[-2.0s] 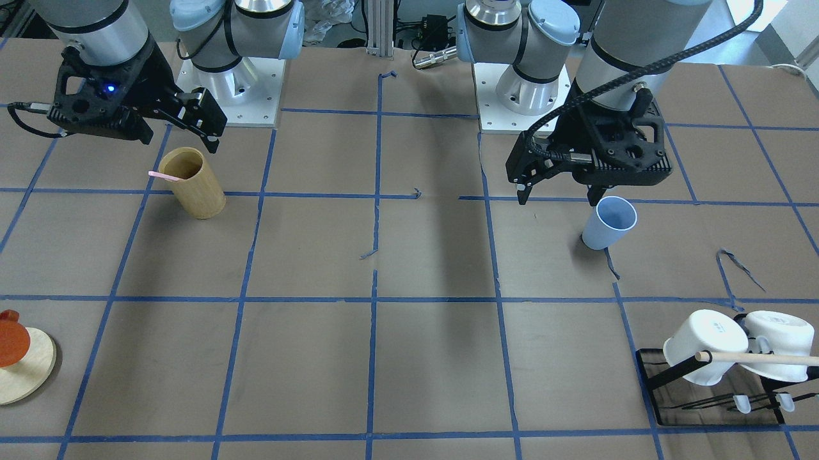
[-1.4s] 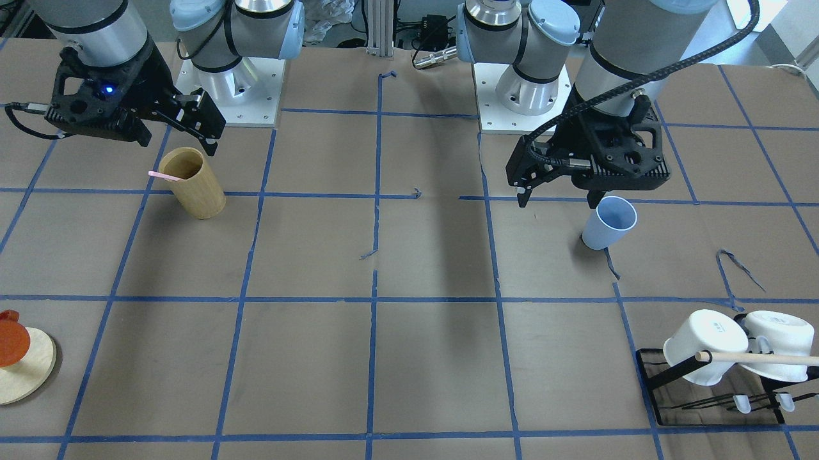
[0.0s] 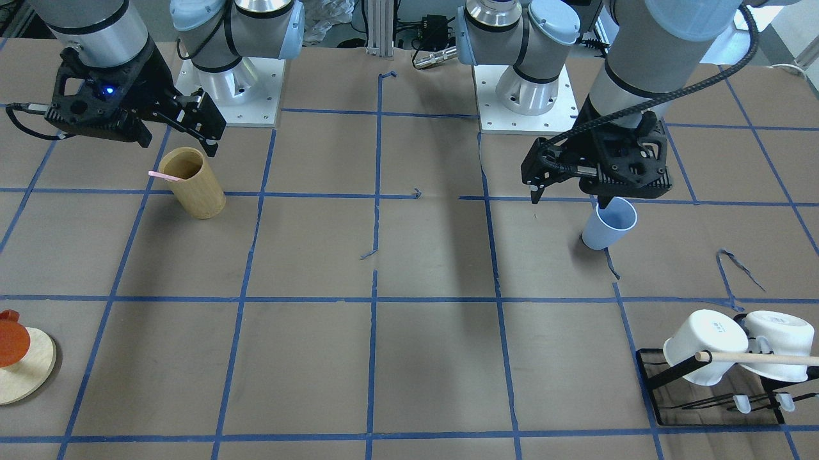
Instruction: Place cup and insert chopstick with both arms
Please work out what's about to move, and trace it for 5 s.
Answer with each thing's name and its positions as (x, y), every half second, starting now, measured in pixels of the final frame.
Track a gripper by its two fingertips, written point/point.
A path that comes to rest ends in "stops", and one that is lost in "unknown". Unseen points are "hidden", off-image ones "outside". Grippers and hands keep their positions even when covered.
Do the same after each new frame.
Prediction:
light blue cup: (609, 222) (609, 222) (609, 223) (609, 223) (608, 224) (606, 226) (603, 229) (548, 233) (473, 236) (441, 267) (411, 277)
robot's left gripper: (604, 201)/(546, 198) (616, 203)/(564, 201) (627, 217)/(582, 216) (620, 215)/(577, 213) (614, 211)/(573, 208) (598, 214)/(581, 213) (590, 218)/(588, 217) (539, 219)/(536, 219) (457, 224)/(455, 224) (398, 267)/(396, 267) (368, 277)/(365, 277)
robot's right gripper: (212, 151)/(152, 143) (212, 152)/(152, 143) (212, 153)/(152, 144) (213, 155)/(155, 145) (215, 158)/(157, 148) (191, 168)/(133, 159) (166, 179)/(111, 174) (185, 177)/(137, 172) (185, 171)/(147, 167) (179, 173)/(152, 170) (175, 171)/(154, 168)

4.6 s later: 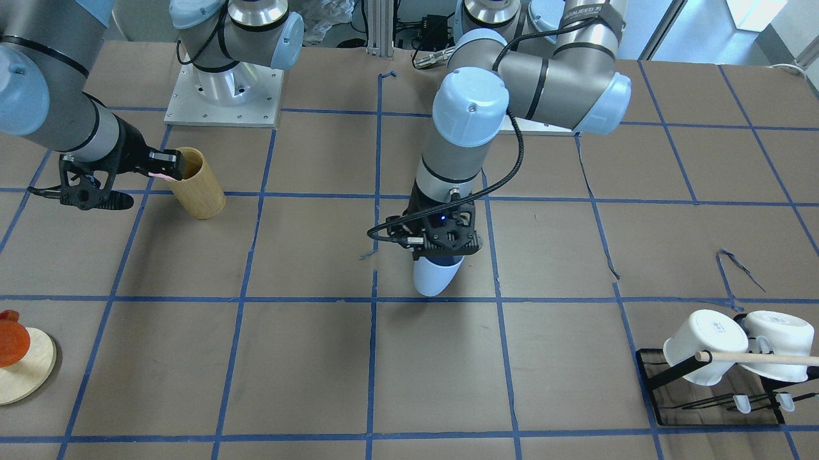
light blue cup: (436, 271) (407, 278) (385, 283) (378, 281) (374, 279) stops
pink chopstick: (179, 181) (178, 181) (172, 179) (155, 174) (146, 176) (143, 181) (140, 186) (186, 206) (252, 231) (299, 239) (345, 246)
robot's left gripper: (390, 270)/(387, 270) (368, 276)/(365, 277) (366, 273)/(364, 274) (360, 270)/(358, 270) (369, 261)/(336, 261) (483, 251)/(424, 243) (598, 244)/(537, 234) (611, 235)/(550, 228) (609, 233)/(548, 231) (602, 230)/(541, 230) (579, 206)/(519, 207)
robot's right gripper: (179, 173)/(152, 170) (173, 170)/(156, 168) (164, 170)/(160, 170) (143, 163)/(138, 163) (118, 159)/(113, 159) (100, 155)/(95, 154) (111, 152)/(106, 152) (167, 189)/(161, 189) (263, 207)/(258, 207) (346, 216)/(341, 216) (354, 218)/(349, 218)

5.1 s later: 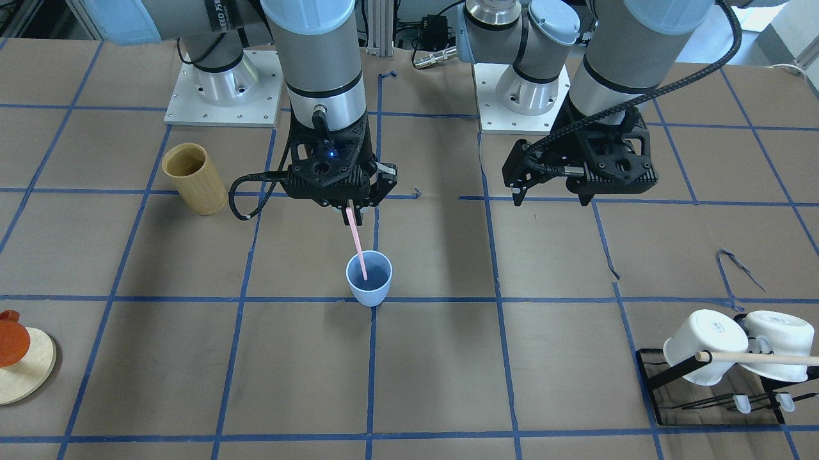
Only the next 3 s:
pink chopstick: (358, 248) (353, 252) (348, 257) stops
robot's right gripper: (355, 218)/(349, 218) (371, 215)/(323, 214) (307, 213)/(243, 203) (182, 194)/(116, 176) (168, 154)/(104, 136) (209, 125)/(142, 120) (210, 125)/(143, 124)

